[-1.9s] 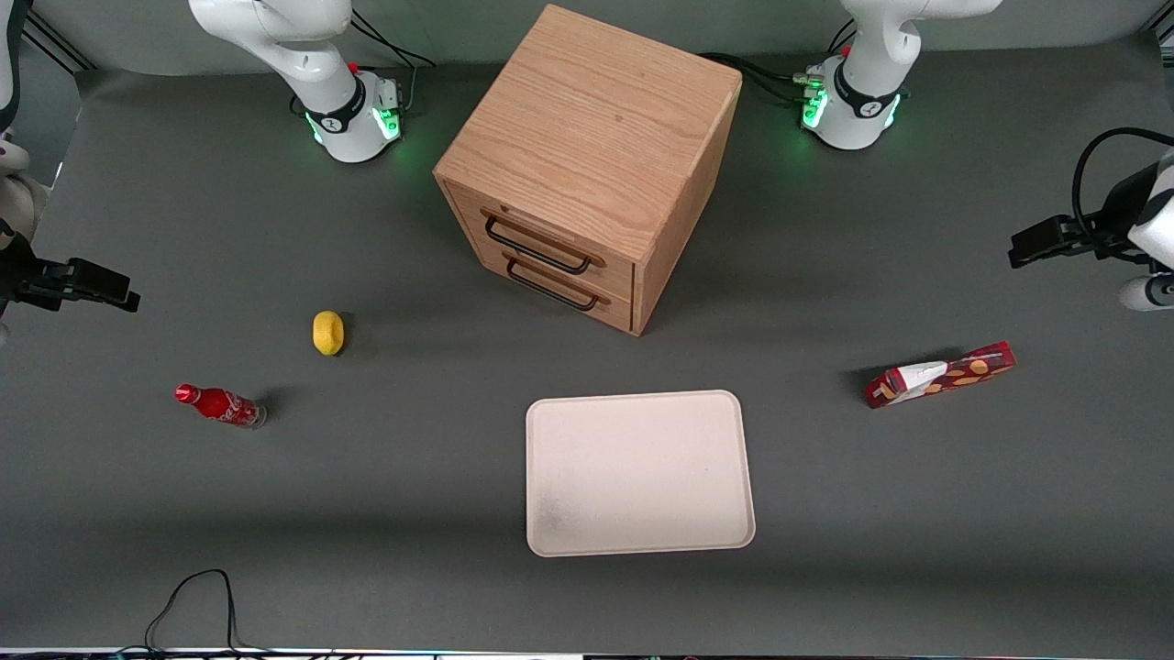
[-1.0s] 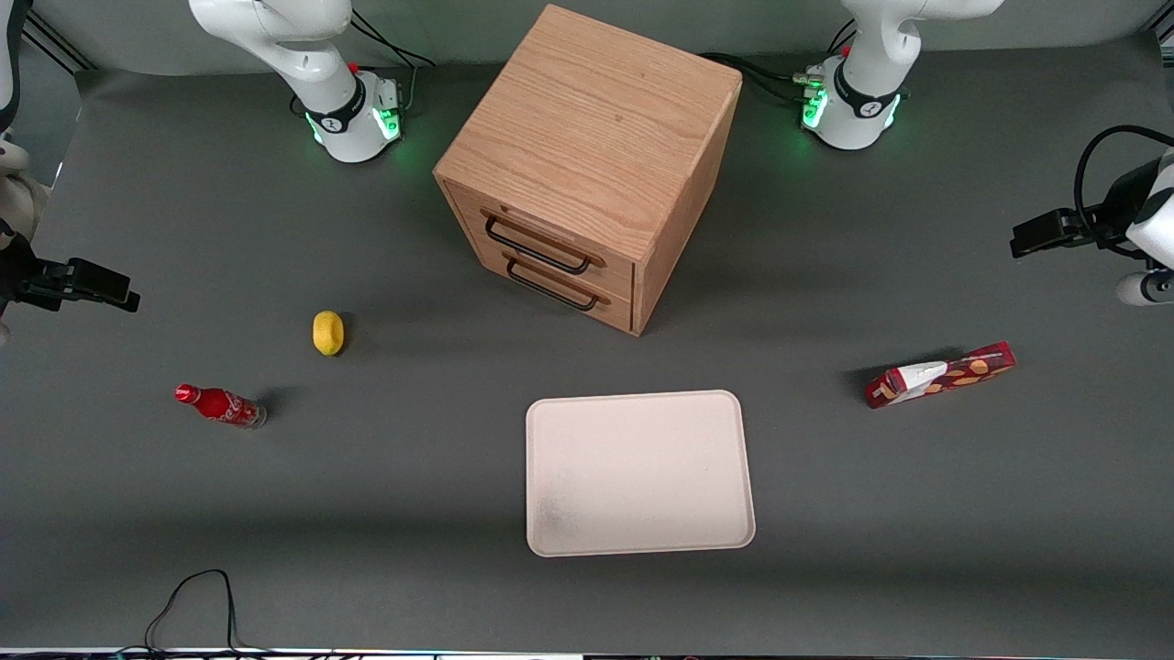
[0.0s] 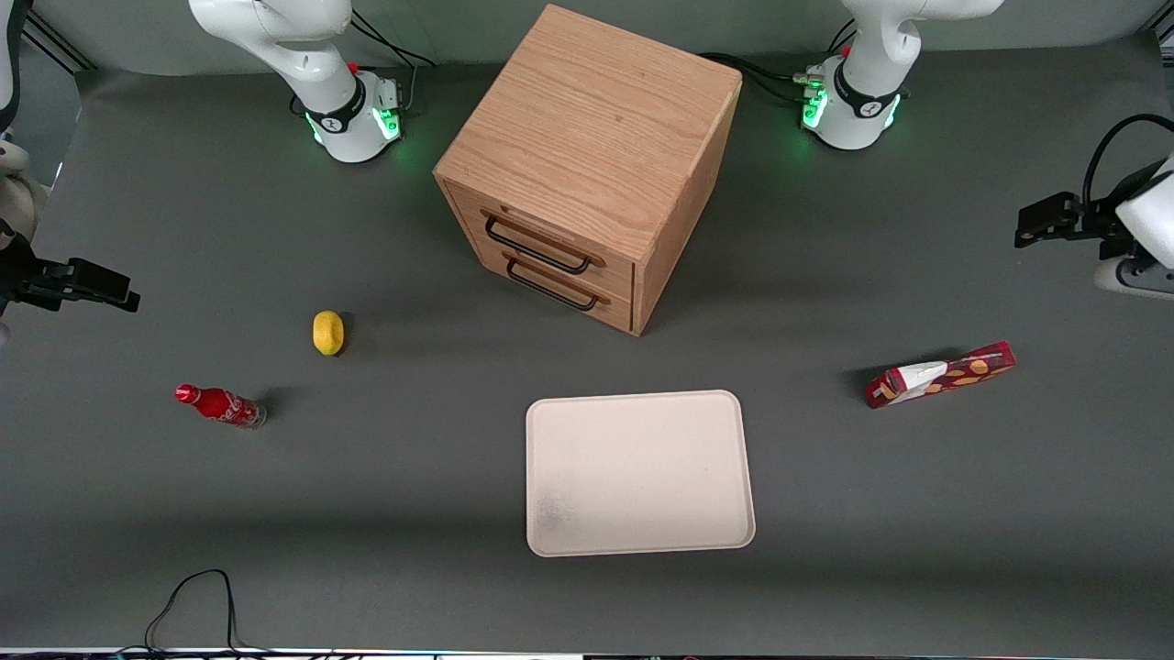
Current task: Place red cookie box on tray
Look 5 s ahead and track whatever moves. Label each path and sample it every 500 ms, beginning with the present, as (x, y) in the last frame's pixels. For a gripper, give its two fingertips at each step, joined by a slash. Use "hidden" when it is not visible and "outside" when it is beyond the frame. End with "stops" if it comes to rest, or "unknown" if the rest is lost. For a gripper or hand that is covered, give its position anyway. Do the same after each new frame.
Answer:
red cookie box: (941, 376) (941, 376) (941, 376) (941, 376) (941, 376) (941, 376) (941, 376) (954, 367) (999, 339) (1045, 321) (1039, 324)
gripper: (1020, 241)/(1098, 251) (1101, 235)/(1165, 287) (1095, 251)/(1121, 319) (1035, 283)/(1049, 346) (972, 321)/(985, 374) (947, 342)/(958, 390) (945, 350)/(954, 386) (949, 370)/(949, 372) (982, 352)/(982, 354) (1092, 306)/(1093, 309) (1082, 306)/(1084, 309)

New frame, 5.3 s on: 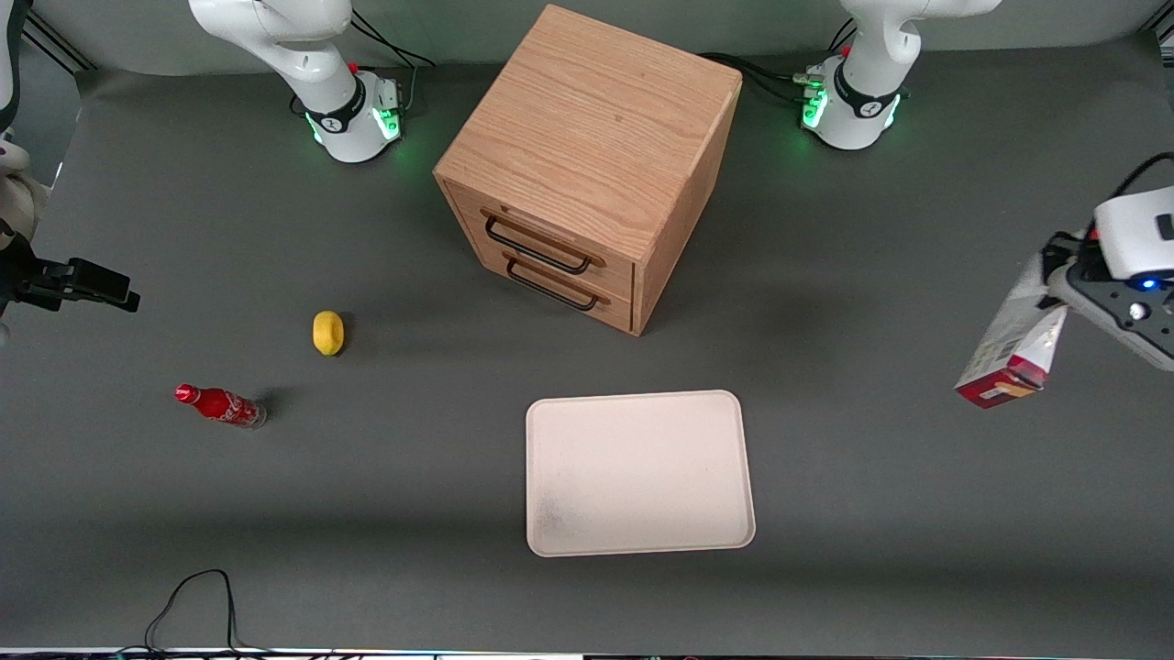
red cookie box: (1020, 326) (889, 339) (763, 402) (726, 440) (725, 452) (725, 464) stops
gripper: (1044, 304)/(1046, 306) (890, 316)/(892, 317) (743, 393)/(746, 393) (718, 448)/(720, 448) (711, 459)/(713, 459) (717, 461)/(720, 460) (704, 463)/(746, 461) (700, 464)/(755, 462) (777, 416)/(844, 411) (931, 334)/(1005, 327) (1027, 292)/(1103, 280)

